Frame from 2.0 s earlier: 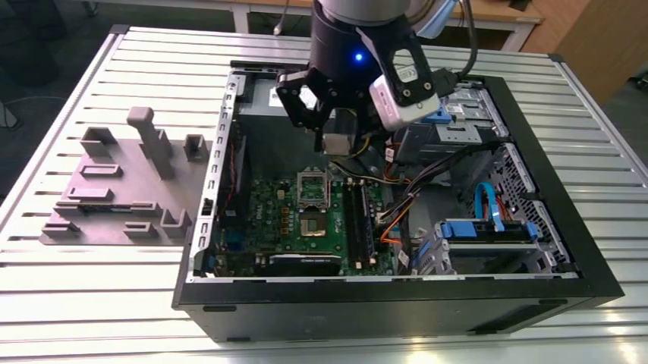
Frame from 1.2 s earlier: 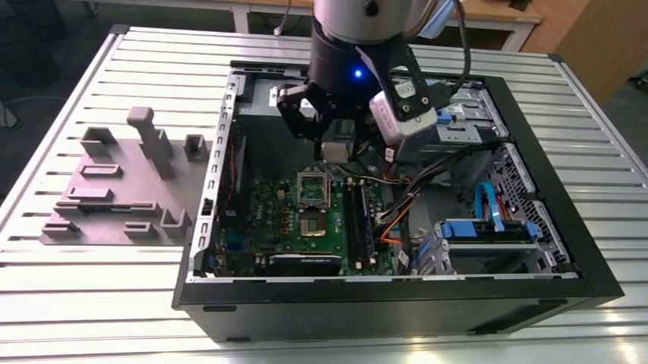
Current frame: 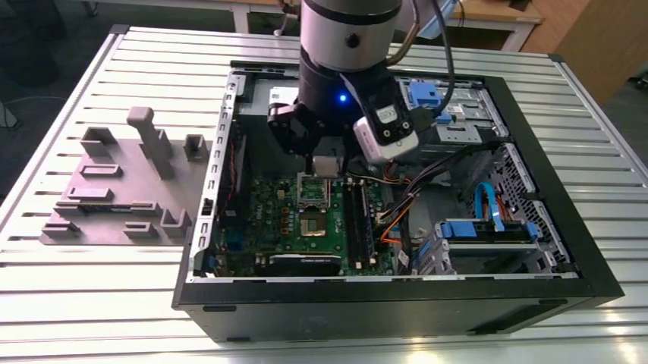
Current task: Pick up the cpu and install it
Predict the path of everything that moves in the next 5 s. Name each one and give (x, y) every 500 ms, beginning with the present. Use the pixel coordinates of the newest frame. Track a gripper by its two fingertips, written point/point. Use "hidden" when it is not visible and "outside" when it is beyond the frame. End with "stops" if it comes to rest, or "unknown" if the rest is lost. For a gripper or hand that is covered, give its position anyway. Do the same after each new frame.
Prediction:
square silver CPU: (325, 167) (324, 171) (323, 176) (322, 180) (320, 183) (319, 187) (319, 192) (319, 197) (318, 201) (318, 206) (318, 210)
gripper: (343, 172)/(314, 172) (342, 177)/(313, 177) (342, 182)/(313, 182) (340, 186)/(312, 185) (337, 189)/(309, 188) (336, 192)/(309, 191) (336, 197)/(309, 196) (336, 204)/(309, 204) (335, 208)/(309, 208) (335, 211)/(309, 211) (334, 216)/(309, 215)

